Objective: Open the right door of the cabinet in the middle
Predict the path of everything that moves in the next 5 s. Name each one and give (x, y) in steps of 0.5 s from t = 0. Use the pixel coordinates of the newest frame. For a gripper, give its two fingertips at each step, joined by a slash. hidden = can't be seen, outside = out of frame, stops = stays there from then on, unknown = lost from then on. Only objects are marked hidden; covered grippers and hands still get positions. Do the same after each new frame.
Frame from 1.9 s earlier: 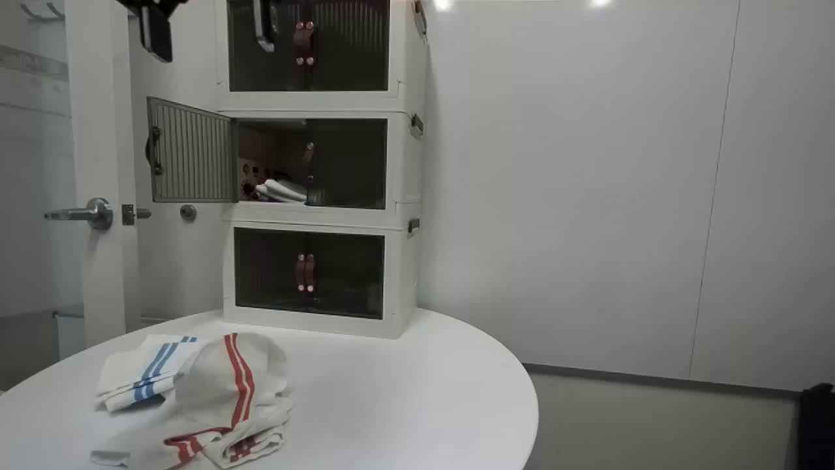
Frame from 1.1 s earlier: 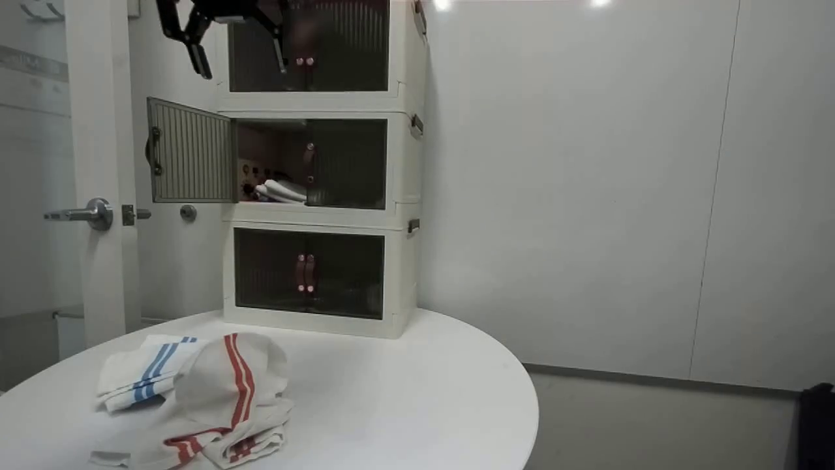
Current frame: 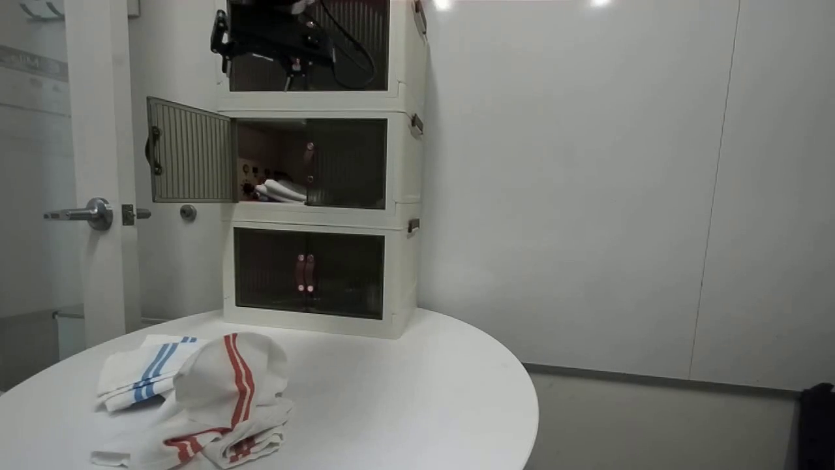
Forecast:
gripper: (282, 90)/(230, 77) (273, 93)/(222, 75) (247, 102)/(194, 84) (256, 132)/(206, 119) (294, 140)/(249, 132) (315, 156)/(273, 150) (315, 159)/(275, 153) (309, 159)/(270, 153) (306, 161)/(268, 156) (317, 162)/(278, 157) (312, 166)/(278, 160)

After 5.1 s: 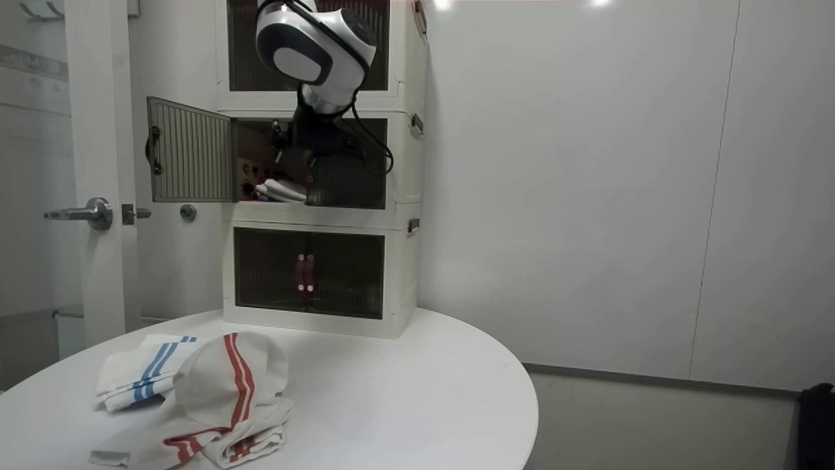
gripper: (308, 167)/(277, 162) (305, 168)/(292, 166) (302, 167)/(300, 167) (295, 167)/(293, 166) (292, 165)/(281, 163) (295, 156)/(260, 148) (295, 107)/(250, 98) (292, 85)/(246, 74) (304, 89)/(255, 80) (281, 73)/(230, 57) (290, 77)/(239, 65)

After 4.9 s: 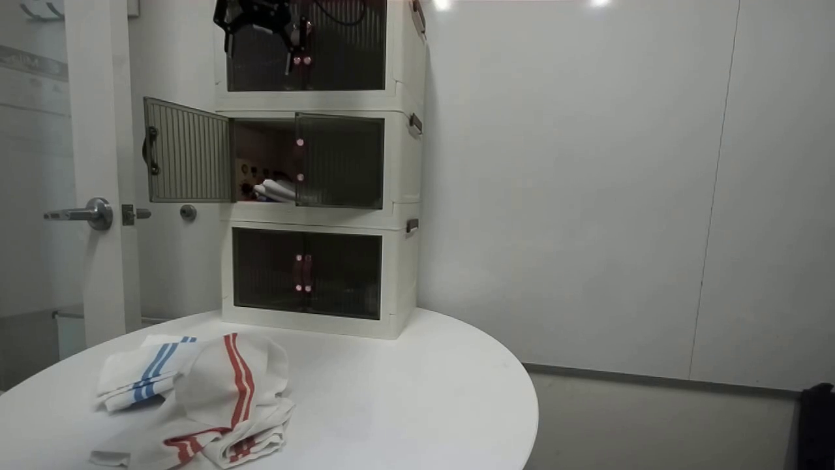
gripper: (287, 76)/(236, 62) (300, 97)/(253, 95) (296, 108)/(262, 111) (307, 103)/(286, 115) (308, 111)/(293, 123) (315, 114)/(302, 125) (293, 113)/(278, 115) (285, 106)/(269, 105) (302, 130)/(286, 127) (325, 134)/(309, 135) (330, 126)/(313, 132)

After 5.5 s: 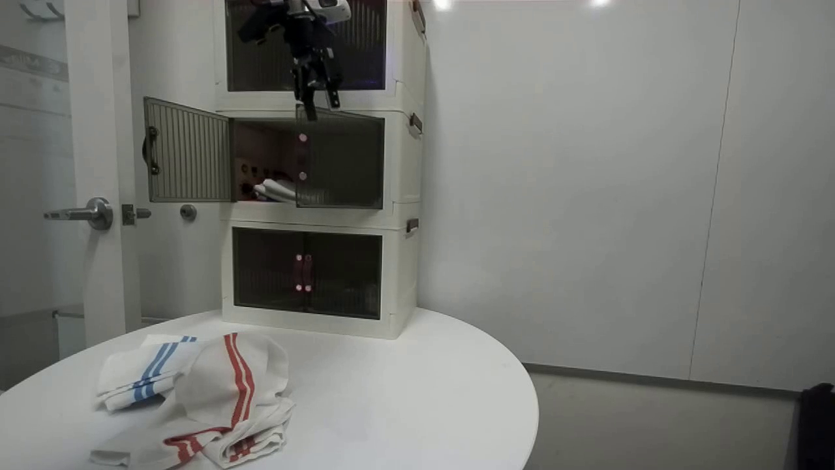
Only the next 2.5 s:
ribbed translucent cabinet door with brown handle: (339, 159) (354, 158) (372, 157) (379, 155) stops
gripper: (336, 113)/(315, 122) (359, 125)/(332, 135) (404, 114)/(366, 128) (425, 89)/(379, 103) (404, 49)/(356, 61) (334, 63)/(285, 68)

